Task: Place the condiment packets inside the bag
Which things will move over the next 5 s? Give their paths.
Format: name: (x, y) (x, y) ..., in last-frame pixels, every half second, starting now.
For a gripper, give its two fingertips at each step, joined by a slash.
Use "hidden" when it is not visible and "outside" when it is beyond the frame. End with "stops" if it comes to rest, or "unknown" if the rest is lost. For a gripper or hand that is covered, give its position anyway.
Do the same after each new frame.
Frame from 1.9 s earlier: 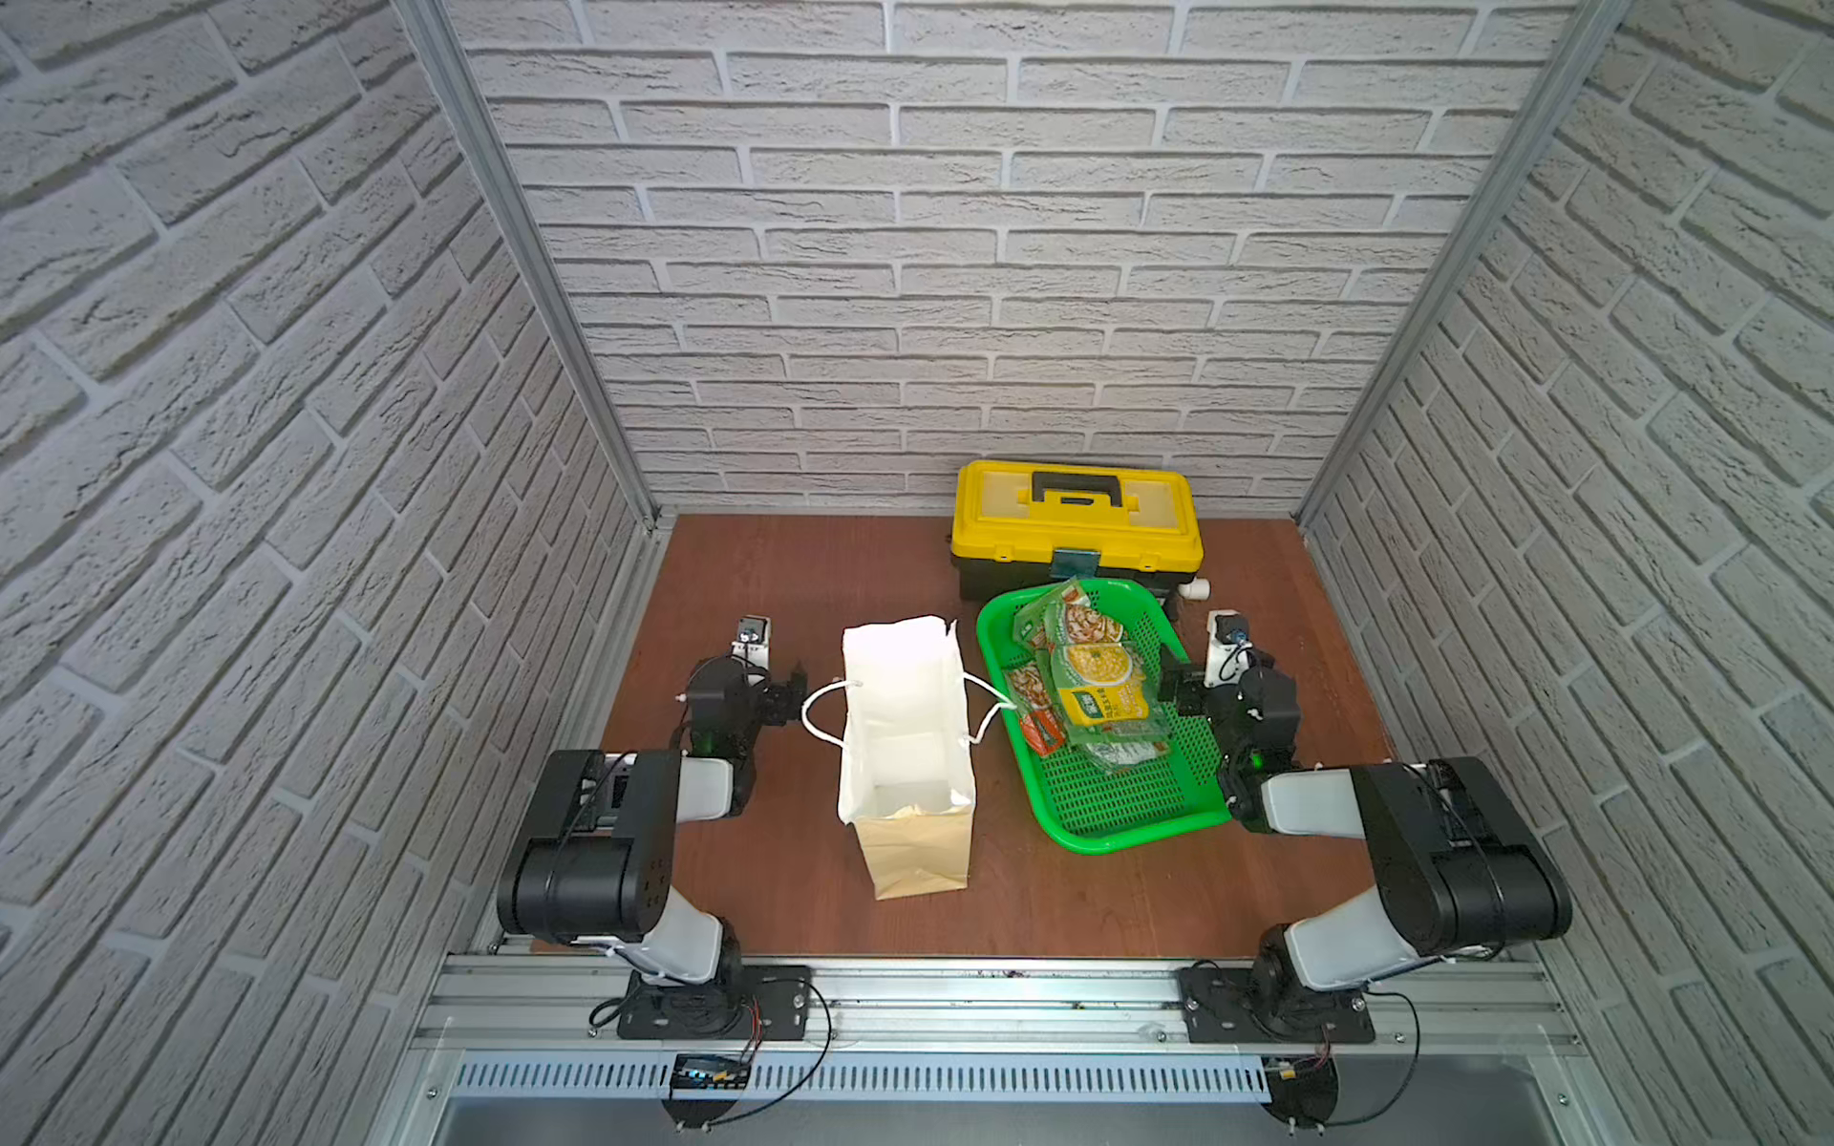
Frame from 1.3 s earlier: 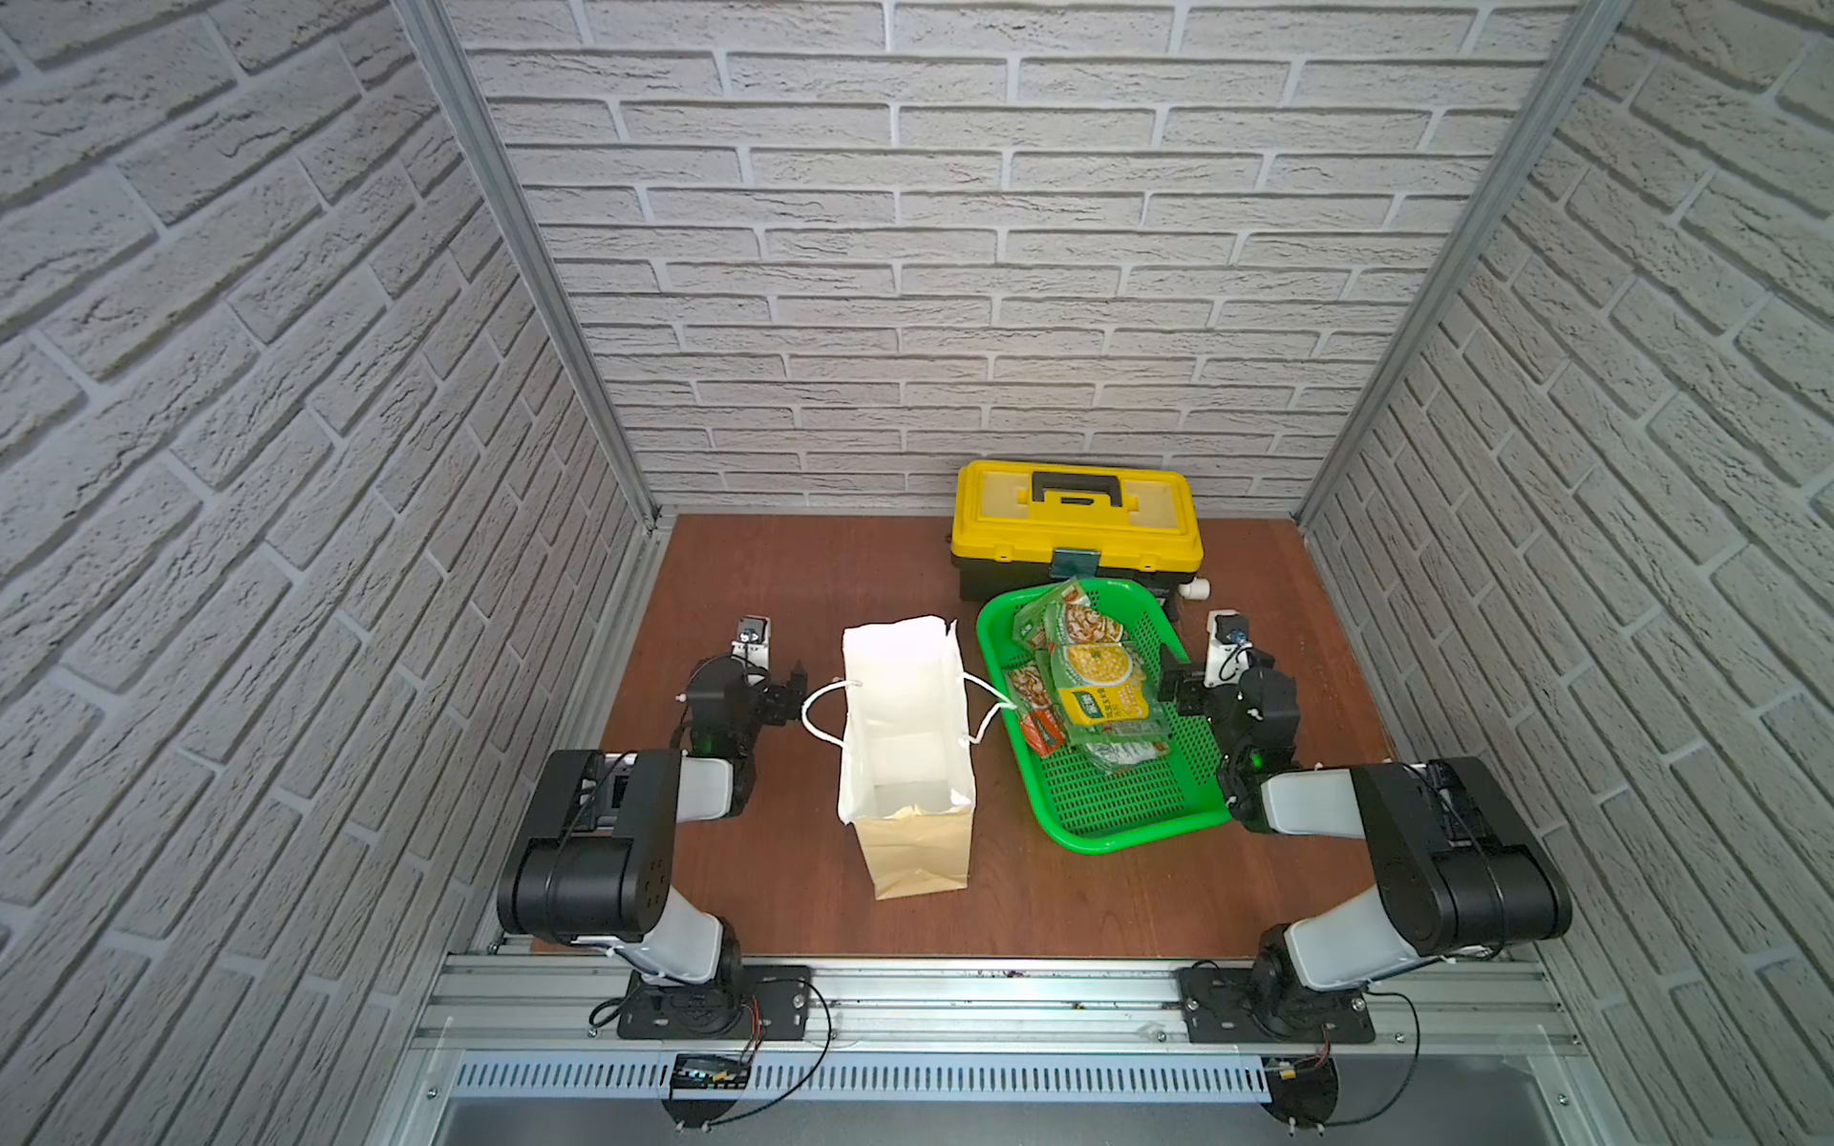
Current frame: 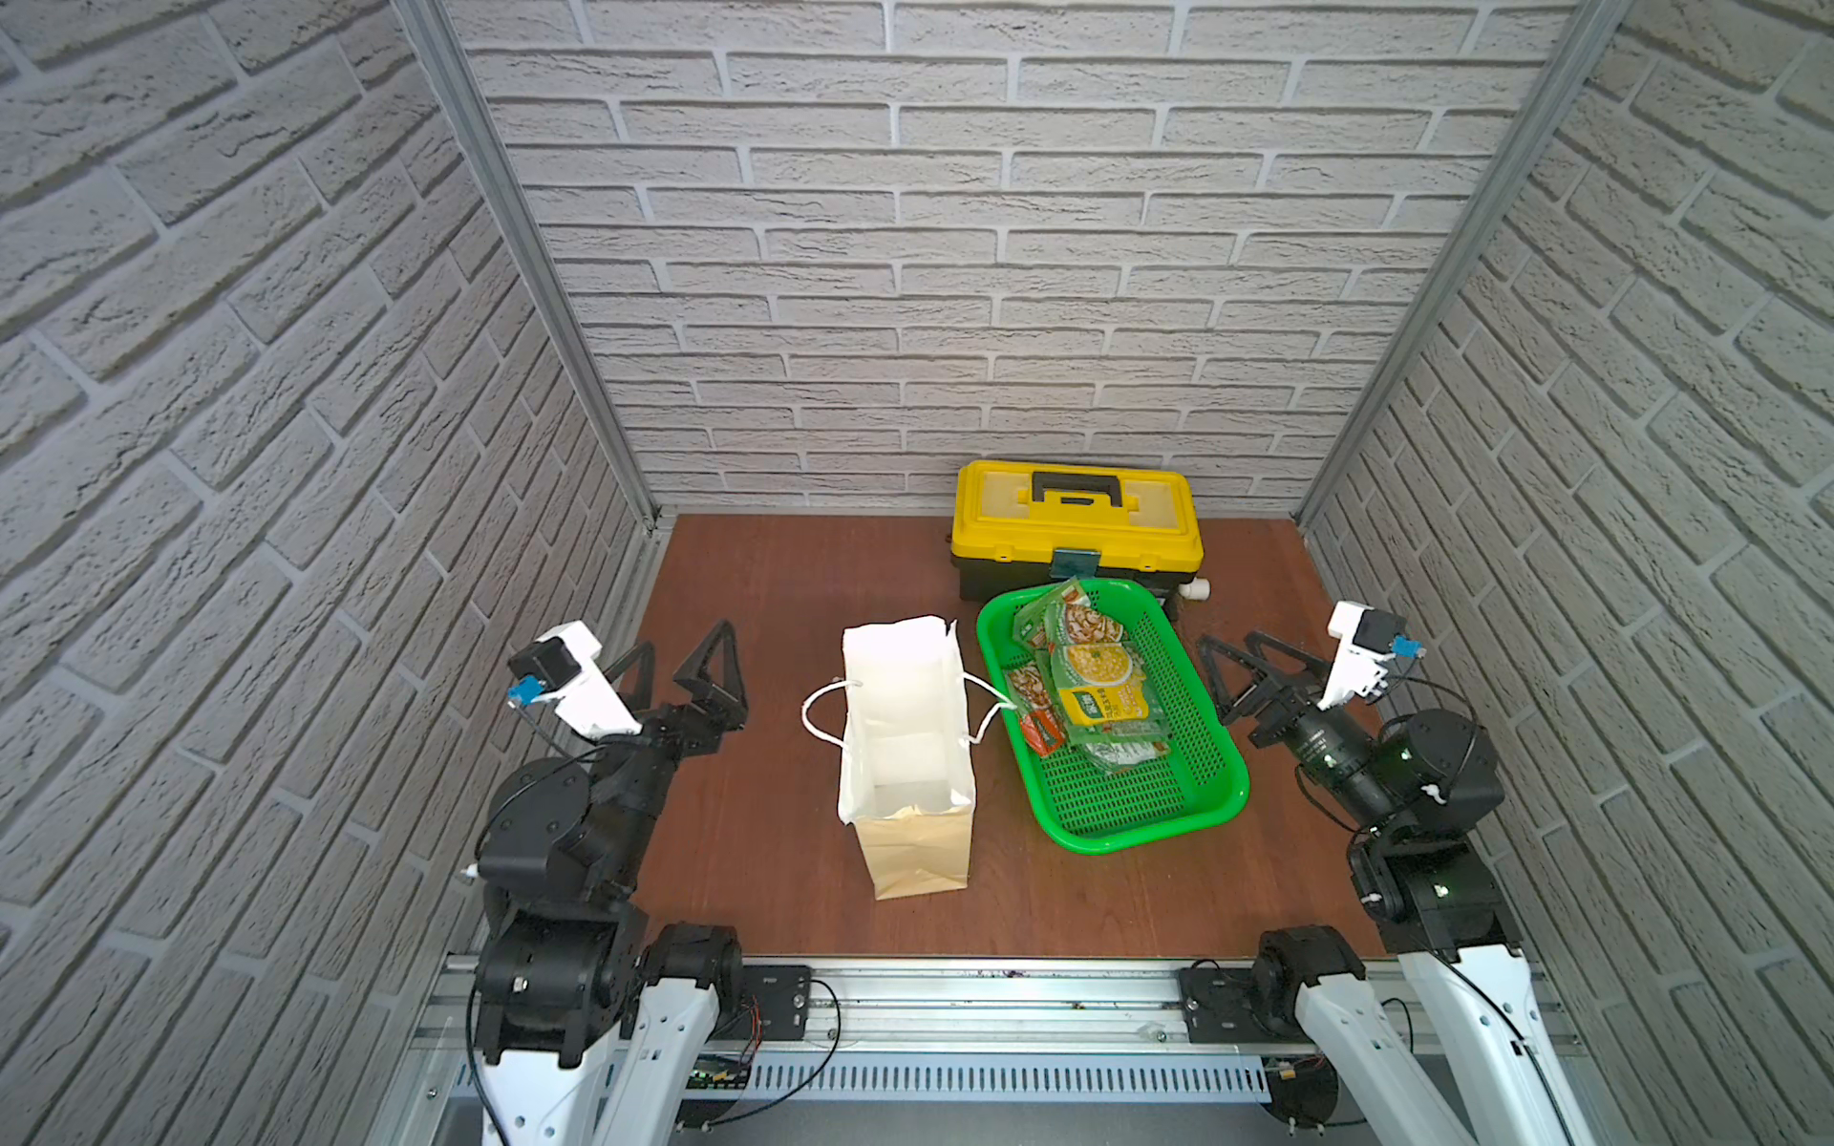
paper bag with white handles: (908, 753) (908, 753) (908, 753) (908, 753) (908, 753) (918, 755) (921, 753) (912, 734) (896, 702) (889, 688) (894, 688)
left gripper: (728, 622)/(648, 645) (755, 632)/(688, 645) (770, 673)/(723, 682) (783, 723)/(741, 730) (827, 733)/(809, 723) (825, 720)/(816, 709) (809, 704)/(804, 693) (796, 682)/(792, 670) (794, 654)/(789, 643) stops
right gripper: (1201, 639)/(1255, 633) (1193, 617)/(1209, 593) (1018, 661)/(1038, 630) (970, 710)/(990, 690) (955, 716)/(975, 699) (979, 703)/(986, 688) (1002, 692)/(1002, 677) (1001, 676)/(1001, 662) (981, 655)/(981, 640) (971, 644)/(971, 629) (982, 639)/(982, 625)

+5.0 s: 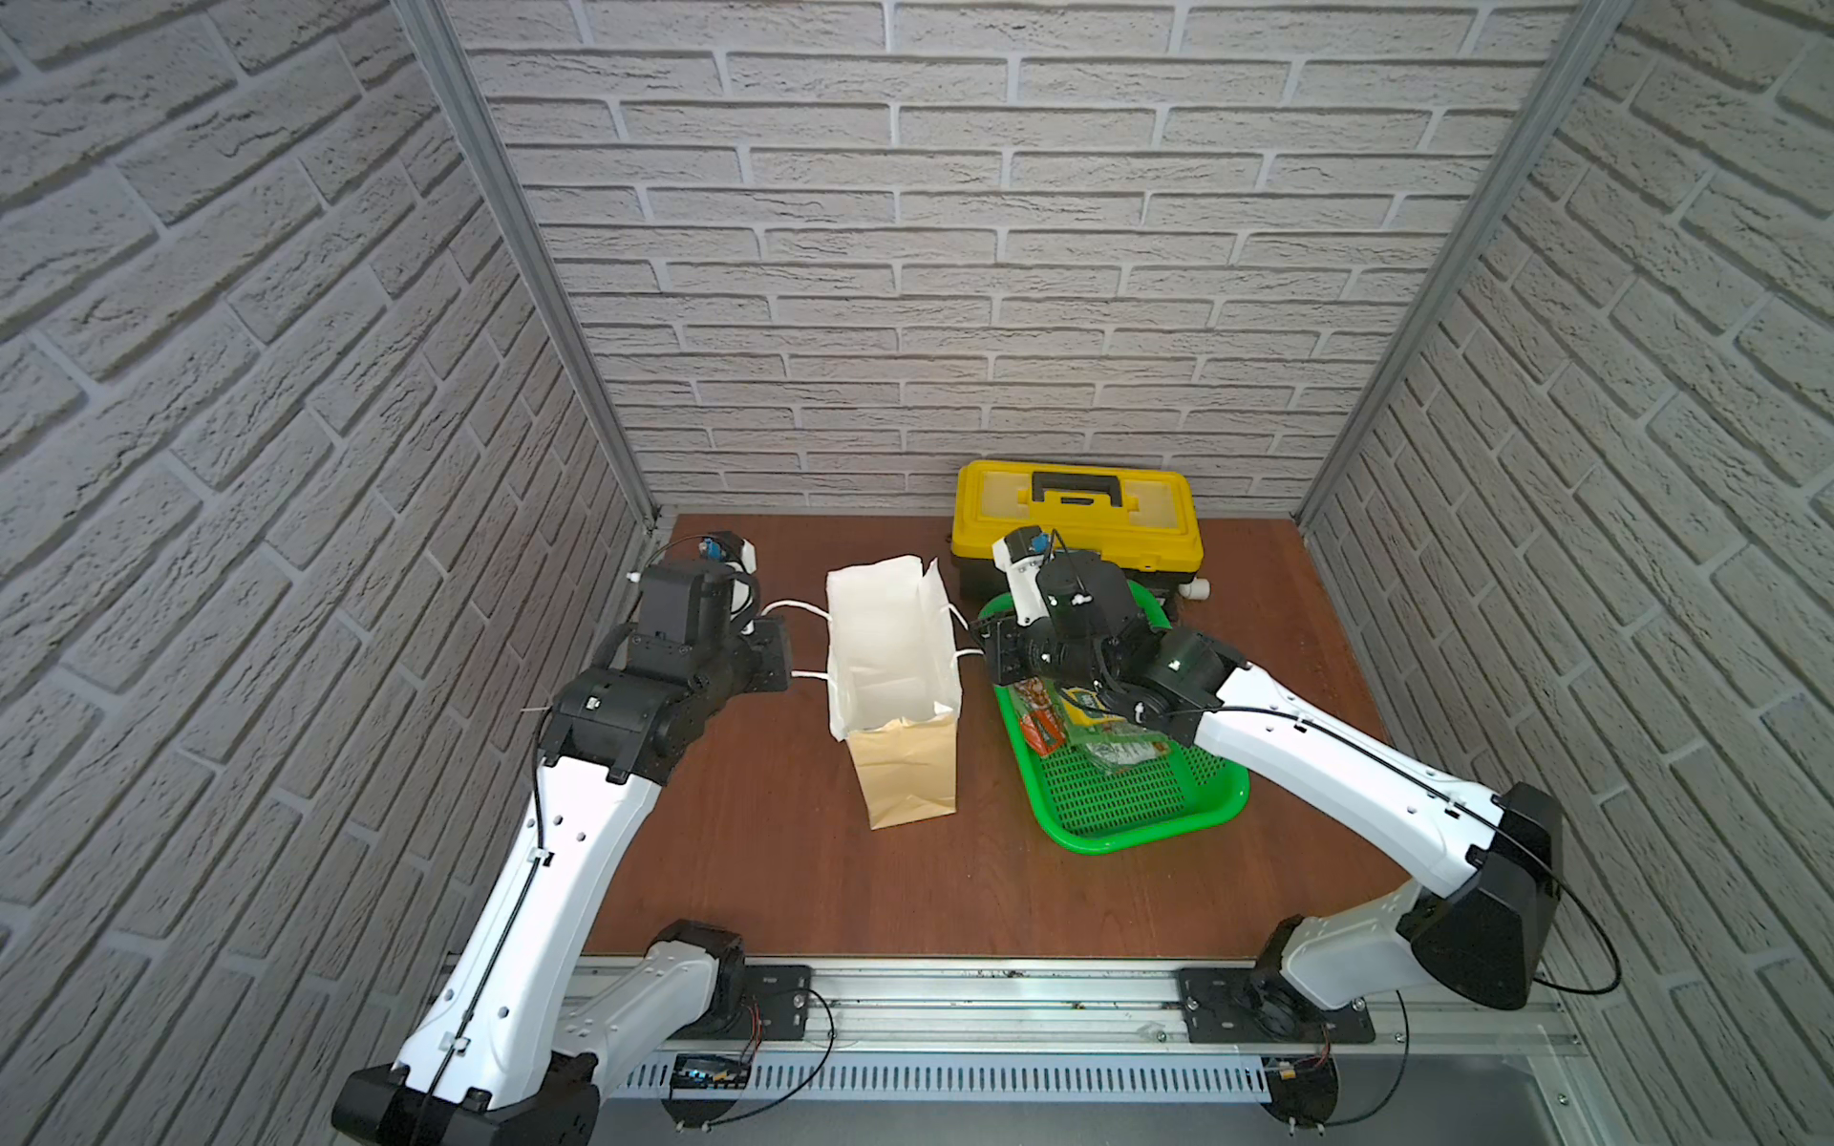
paper bag with white handles: (894, 688) (894, 704) (866, 713) stops
right gripper: (983, 639)/(983, 625) (966, 627)/(964, 610) (1038, 632)/(1045, 609) (1065, 682)/(1062, 653) (1053, 693)/(1041, 645) (1044, 705)/(1028, 653) (1043, 716)/(1024, 664) (1041, 723)/(1021, 671) (1036, 725)/(1016, 675) stops

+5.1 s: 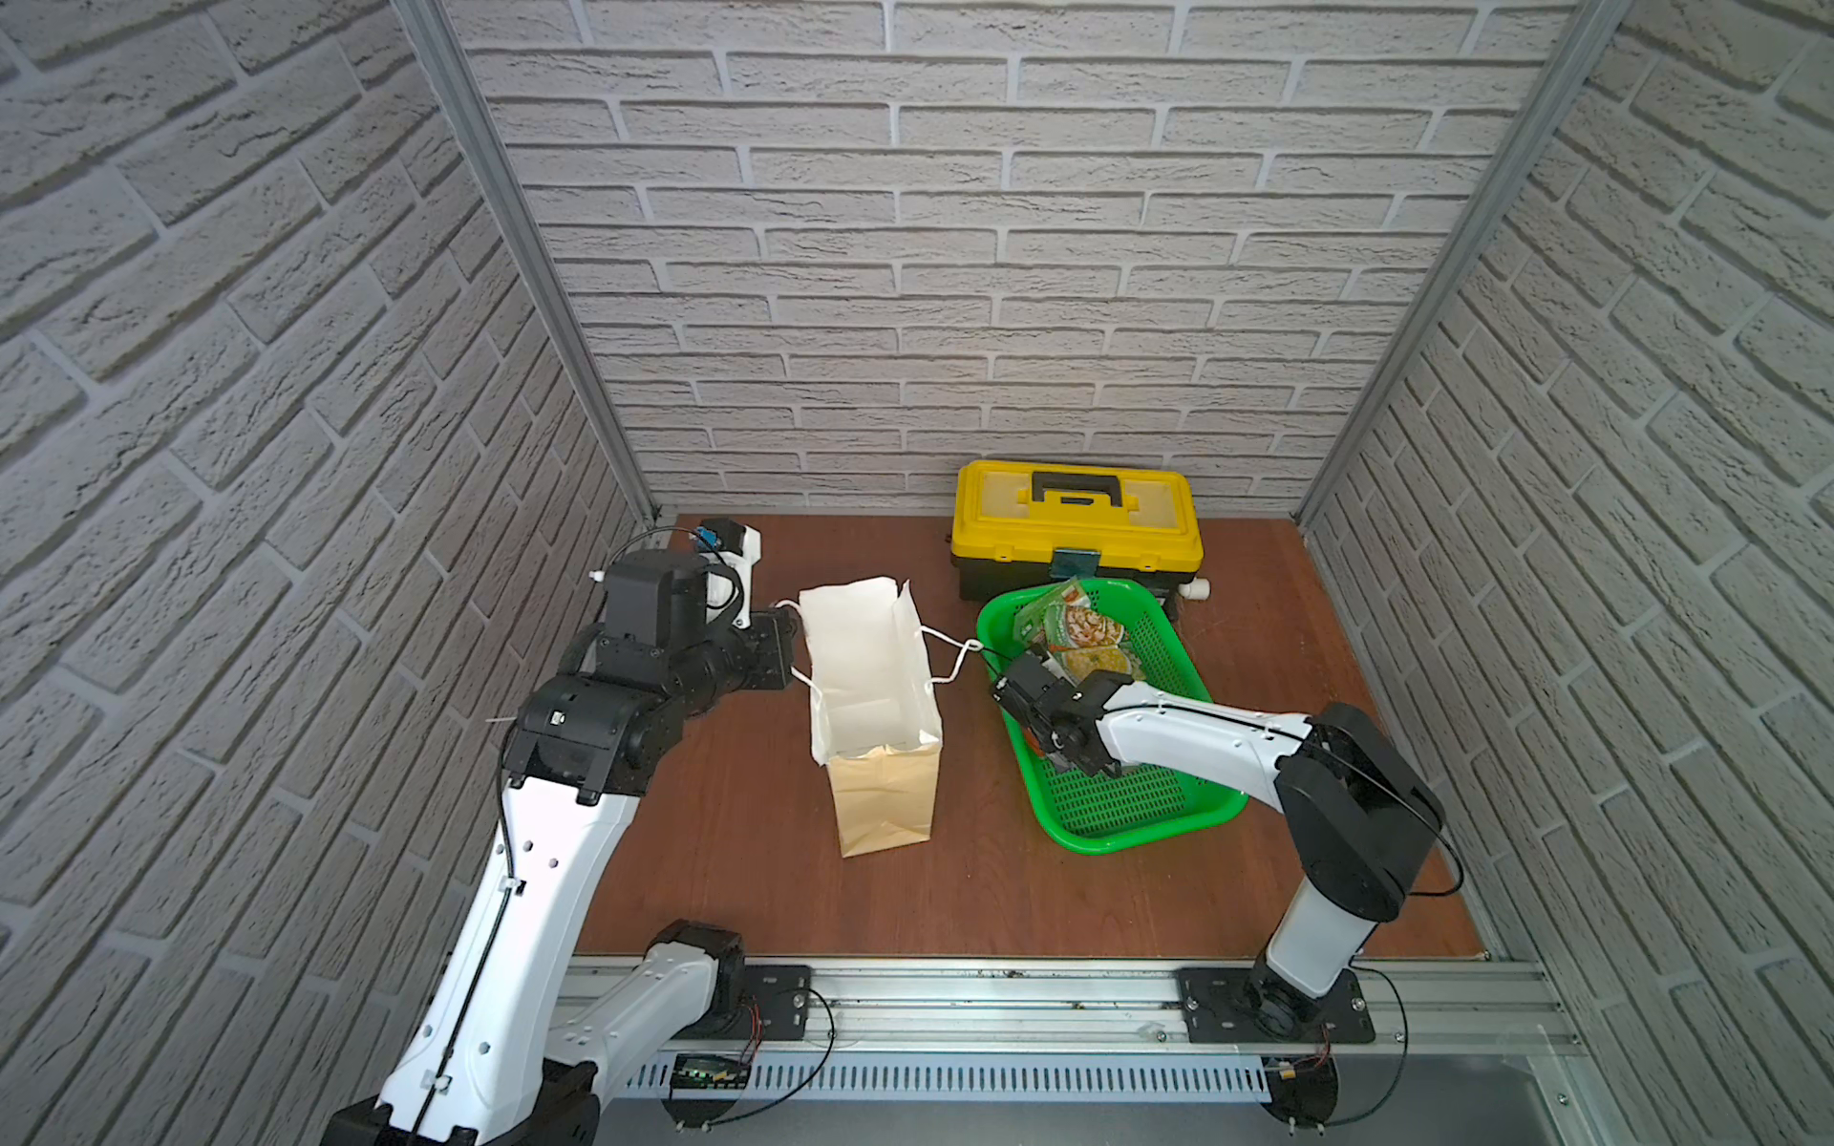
yellow and green packet: (1097, 685) (1097, 685) (1097, 685) (1097, 685) (1089, 679) (1075, 674) (1107, 553) (946, 539) (884, 635) (856, 743) (854, 751)
right gripper: (1026, 728)/(1003, 682) (1037, 719)/(1019, 669) (1046, 716)/(1026, 665) (1046, 713)/(1029, 670) (1060, 688)/(1046, 656) (1066, 674)/(1054, 651) (1111, 601)/(1111, 586) (971, 587)/(977, 576) (891, 671)/(899, 659) (926, 652)/(945, 635) (1060, 712)/(1066, 676)

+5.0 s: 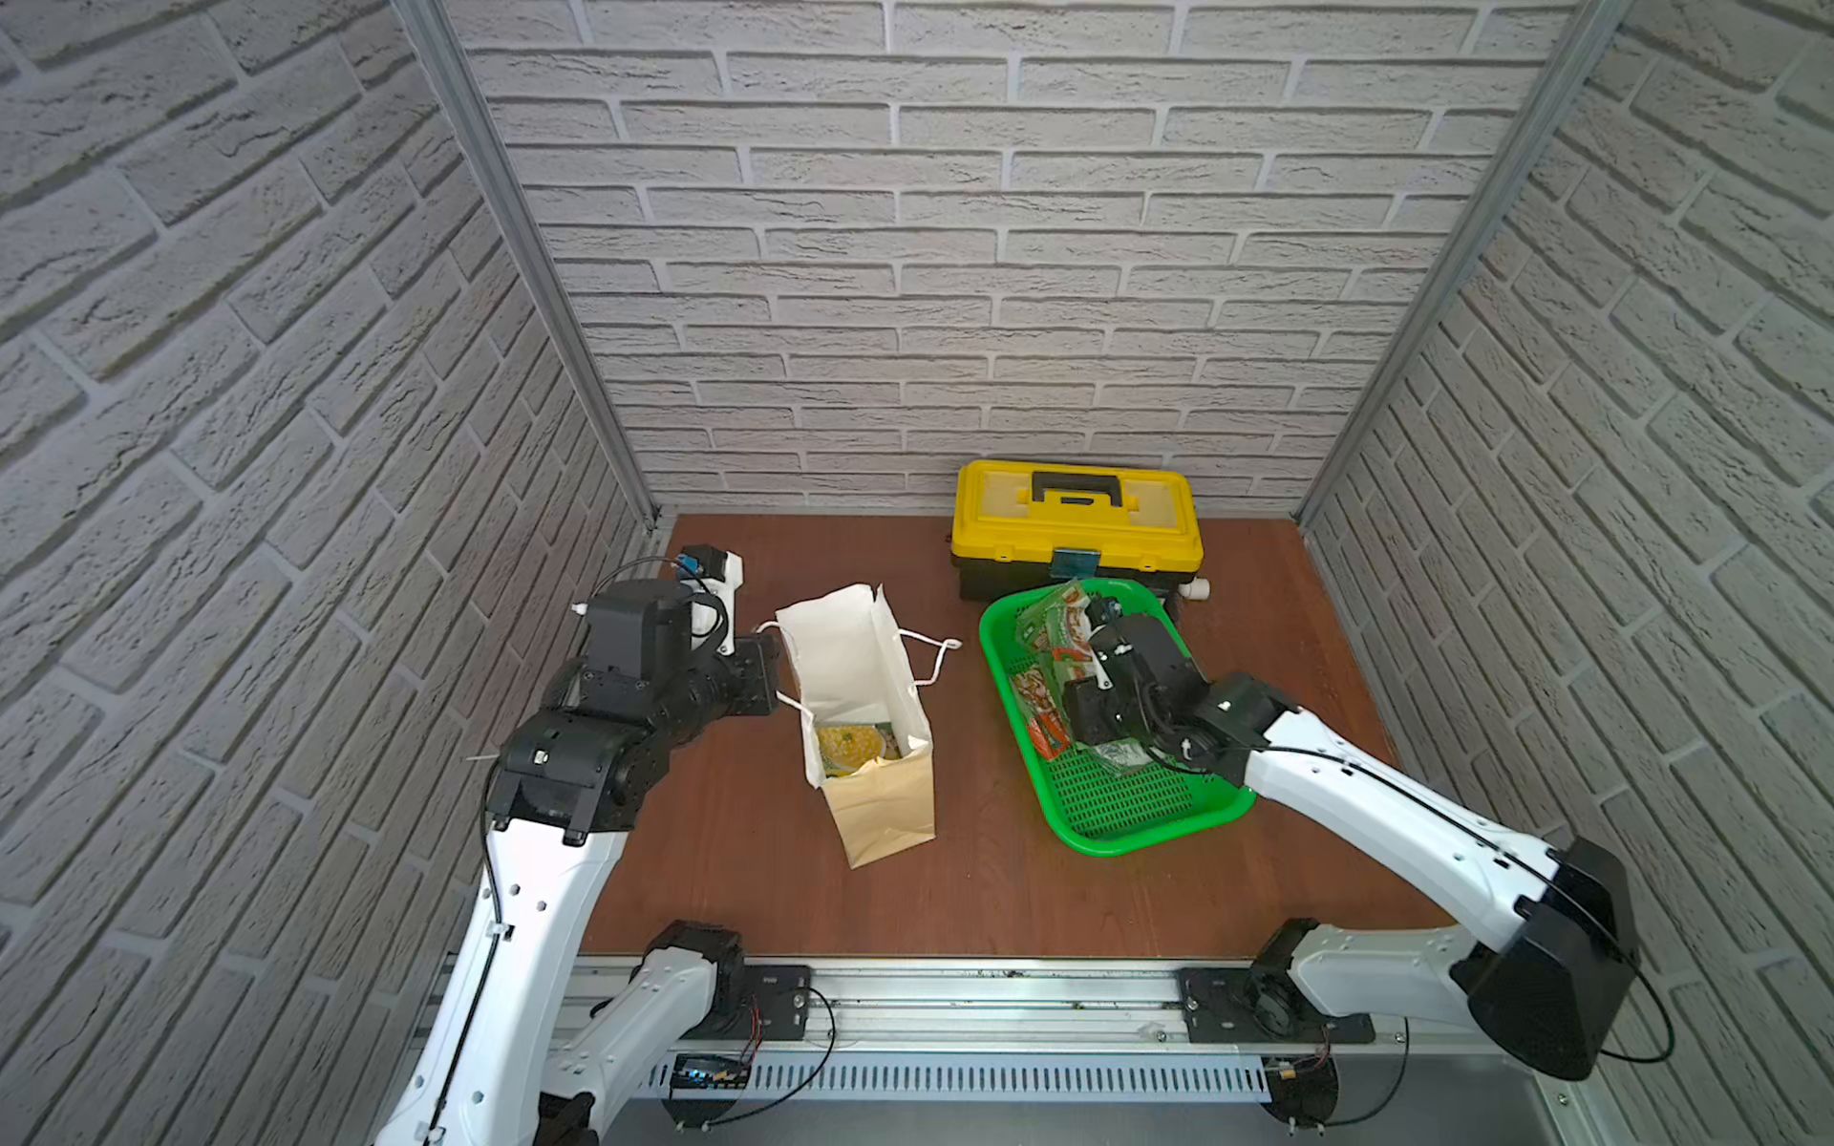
green packet with orange label: (1086, 636) (1086, 636) (1086, 636) (1086, 636) (1084, 643) (1017, 613) (897, 657) (862, 742) stops
green and white packet: (1103, 696) (1103, 696) (1103, 696) (1098, 689) (1097, 688) (1097, 688) hidden (1097, 688) (1097, 688) (1093, 683) (1077, 662)
right gripper: (1069, 716)/(1075, 679) (1043, 688)/(1026, 645) (1038, 673)/(1021, 635) (1045, 658)/(1033, 633) (1086, 656)/(1083, 638) (1033, 607)/(1041, 595) (902, 643)/(913, 632) (922, 650)/(941, 634) (1033, 678)/(1038, 646) (1046, 682)/(1032, 640) (1061, 647)/(1051, 624)

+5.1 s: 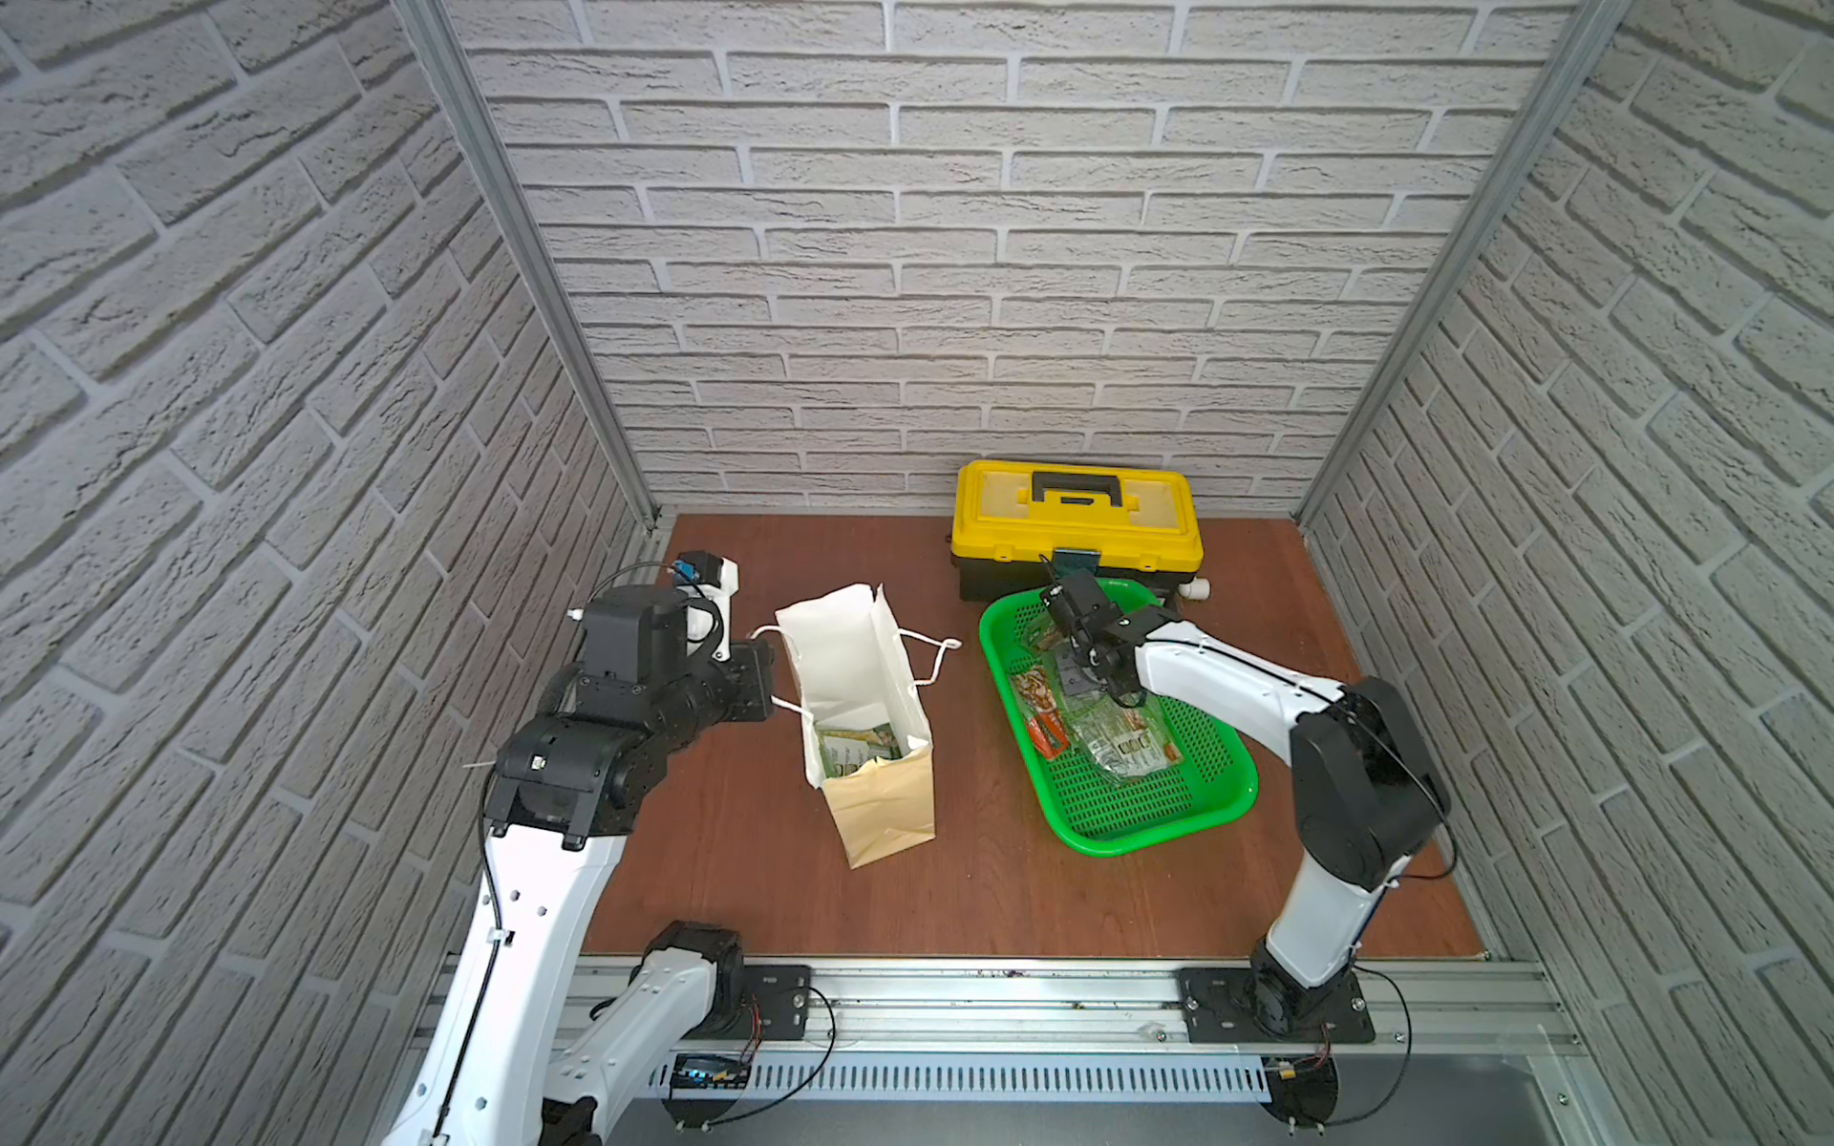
green and white packet: (1075, 659) (1017, 562) (922, 645) (845, 723) (863, 751) stops
green packet with food picture: (1123, 733) (1123, 733) (1123, 733) (1123, 733) (1123, 733) (1123, 733) (1114, 723) (1099, 708) (1076, 695) (954, 603) (841, 694)
right gripper: (1063, 642)/(1055, 622) (1012, 599)/(1020, 587) (920, 670)/(937, 647) (867, 729)/(892, 696) (1052, 699)/(1066, 673) (1079, 760)/(1068, 715) (1085, 742)/(1071, 703) (1094, 714)/(1086, 692) (1091, 691)/(1089, 675) (974, 646)/(983, 633) (880, 683)/(905, 660)

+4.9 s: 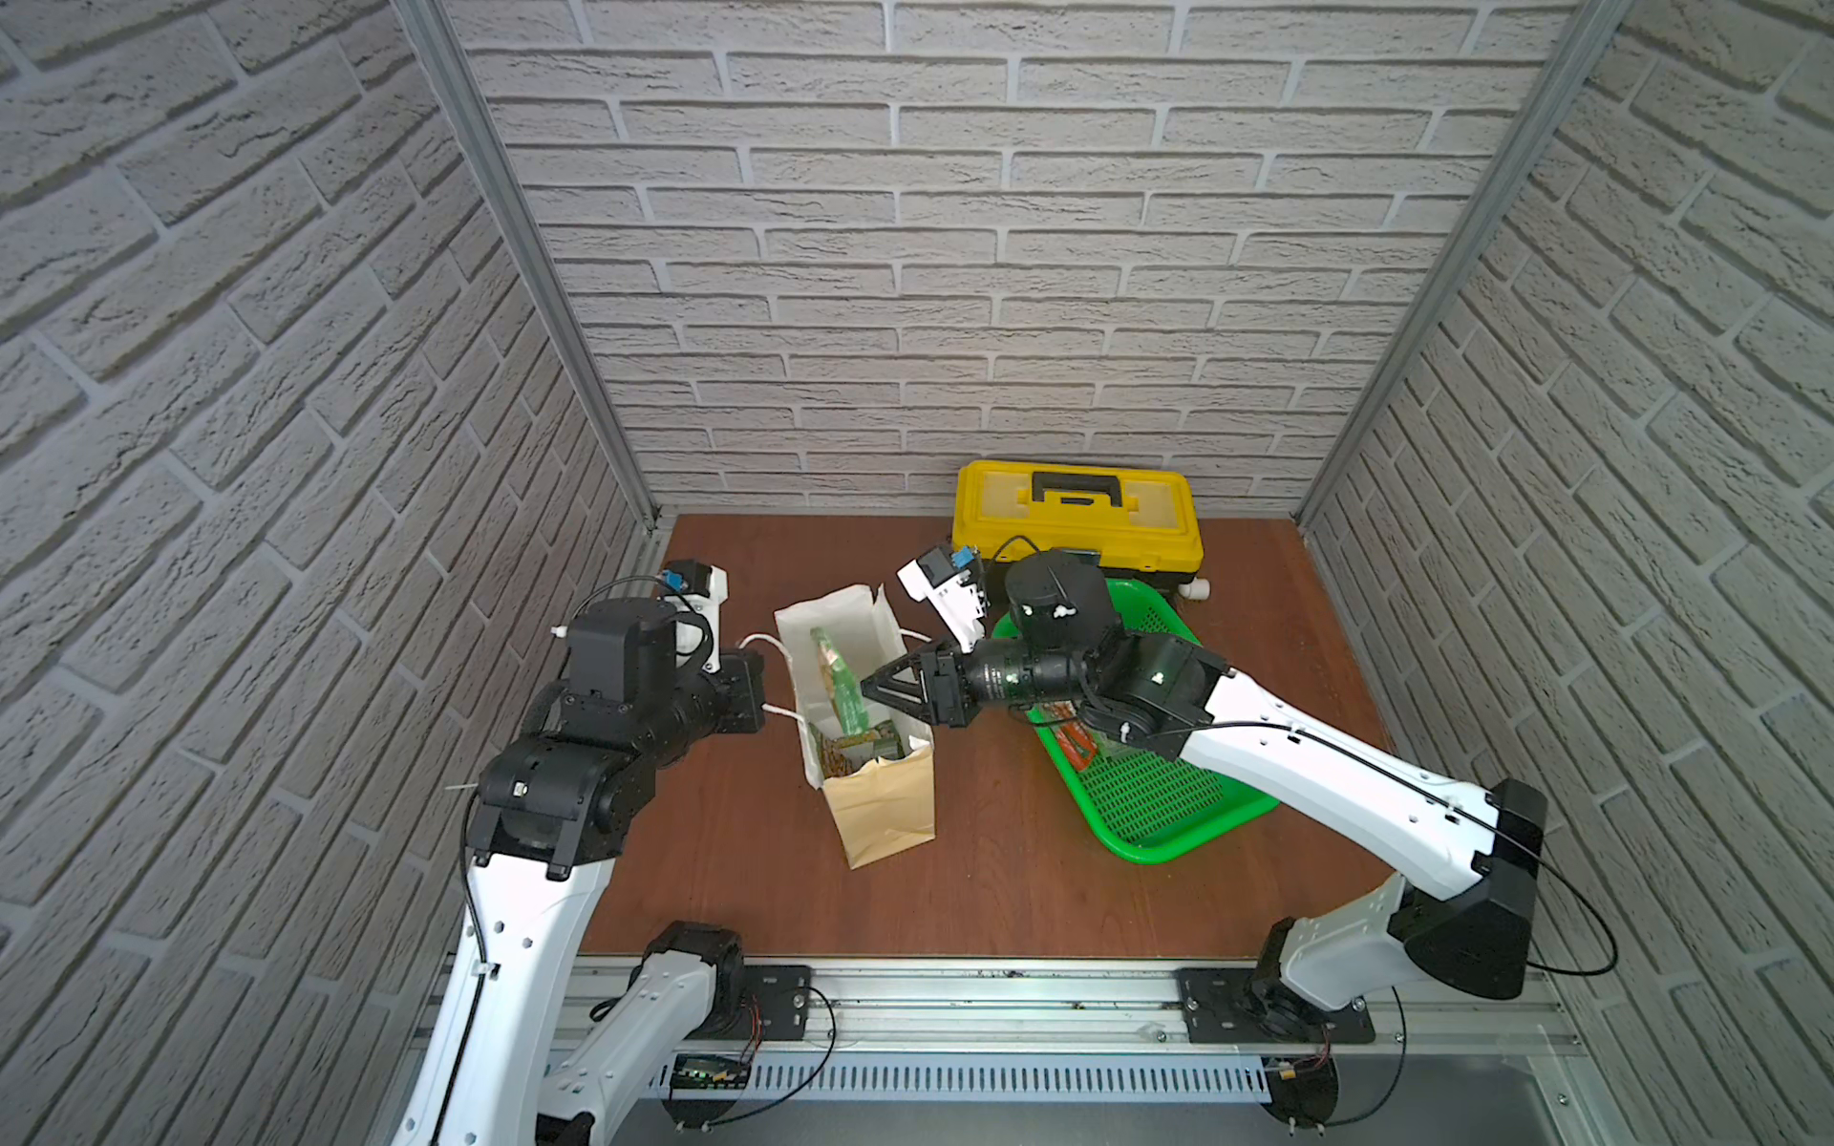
green packet with food picture: (843, 688) (828, 736) stops
green and brown soup packet: (1109, 699) (1109, 699) (1109, 699) (1109, 696) (1110, 676) (1111, 638) (1054, 613) (978, 730) (991, 914) stops
red and orange packet: (1066, 725) (1066, 725) (1066, 725) (1068, 724) (1079, 723) (1098, 724) stops
right gripper: (863, 690)/(888, 668) (997, 636)/(1012, 610) (1071, 693)/(1068, 657) (1081, 714)/(1073, 675) (1101, 693)/(1094, 667) (1124, 672)/(1121, 651) (1079, 627)/(1083, 612) (955, 589)/(967, 576) (940, 693)/(954, 674) (1011, 880)/(1015, 847) (966, 923)/(951, 868)

